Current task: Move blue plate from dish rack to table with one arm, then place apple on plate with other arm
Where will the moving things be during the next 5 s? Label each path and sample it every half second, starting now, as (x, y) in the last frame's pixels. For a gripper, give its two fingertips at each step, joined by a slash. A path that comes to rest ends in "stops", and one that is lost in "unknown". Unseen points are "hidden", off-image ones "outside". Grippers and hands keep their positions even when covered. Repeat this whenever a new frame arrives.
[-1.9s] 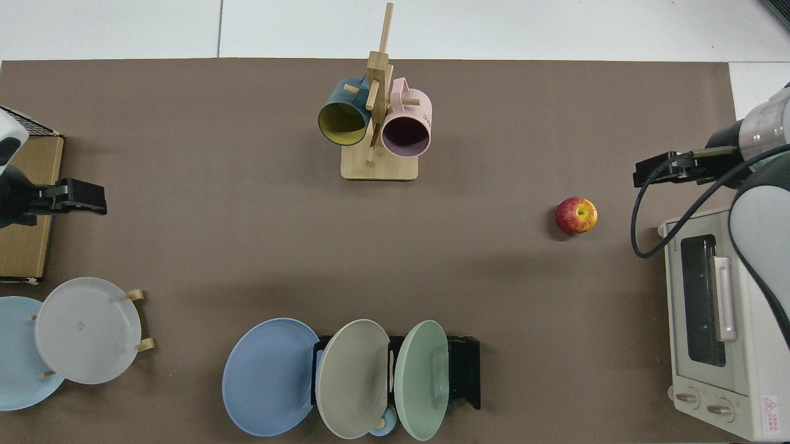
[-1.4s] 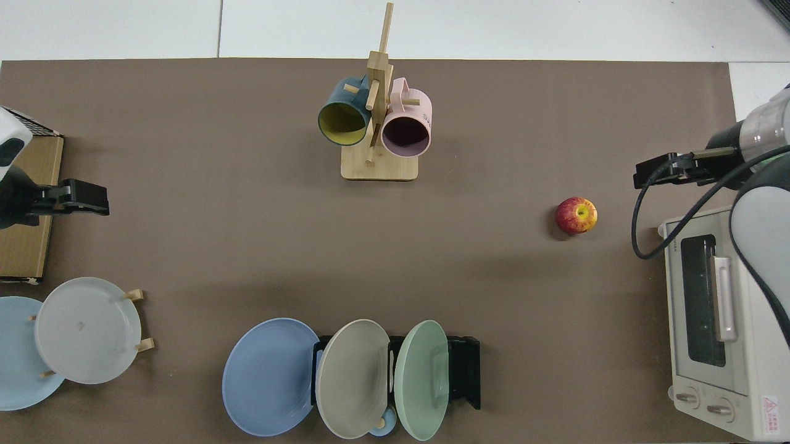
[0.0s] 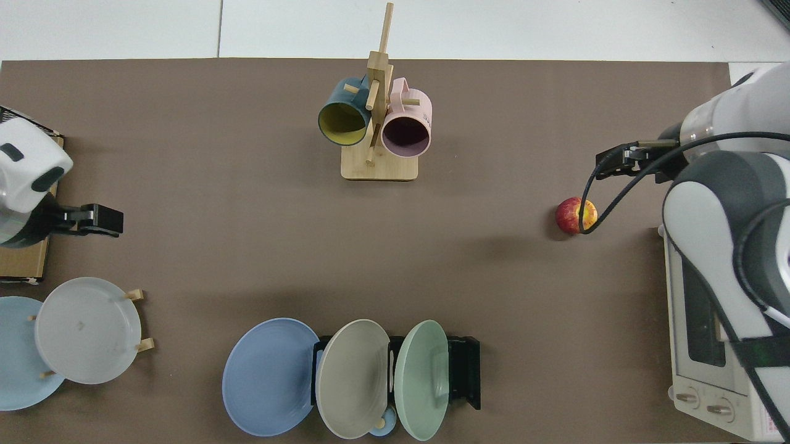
blue plate: (270, 376) (270, 376) (270, 376) (270, 376) (270, 376) (270, 376) (271, 376) (274, 377) (275, 379) (251, 341) (251, 297)
red apple: (576, 215) (576, 215) (576, 215) (576, 215) (576, 215) hidden hidden (590, 209) (606, 206) (623, 202) (634, 199)
robot's left gripper: (112, 230)/(42, 233) (168, 319)/(94, 319) (173, 358)/(97, 363) (217, 382)/(147, 388) (245, 371)/(184, 379) (257, 364)/(203, 370) (242, 363)/(212, 366) (233, 372)/(226, 372) (229, 382)/(224, 382) (172, 323)/(166, 323) (221, 263)/(217, 263)
robot's right gripper: (657, 177)/(602, 174) (613, 182)/(565, 181) (604, 195)/(558, 195) (599, 205)/(555, 206) (597, 211)/(554, 212) (595, 215)/(553, 216) (591, 214)/(557, 217) (604, 203)/(568, 206) (644, 198)/(601, 201) (655, 194)/(610, 198) (653, 196)/(607, 199)

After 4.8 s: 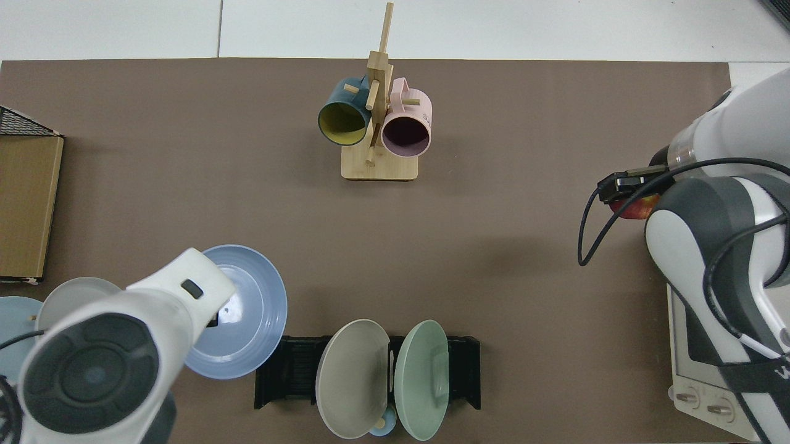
blue plate: (232, 311) (287, 271) (366, 262) (387, 275) stops
red apple: (634, 199) (633, 199) (632, 200) (631, 201) (631, 201) (621, 204) (602, 209) (504, 224) hidden hidden (391, 269)
robot's left gripper: (198, 270)/(194, 271) (287, 257)/(283, 258) (338, 266)/(335, 267) (347, 276)/(343, 277) (351, 278)/(323, 282) (323, 256)/(277, 262) (215, 228)/(155, 234) (97, 234)/(26, 238) (85, 237)/(13, 244) stops
robot's right gripper: (652, 196)/(607, 199) (653, 196)/(608, 200) (652, 197)/(607, 200) (652, 197)/(607, 201) (648, 198)/(603, 202) (642, 201)/(597, 205) (614, 207)/(571, 211) (482, 233)/(439, 230) (404, 269)/(366, 262) (409, 273)/(375, 266) (418, 256)/(370, 245)

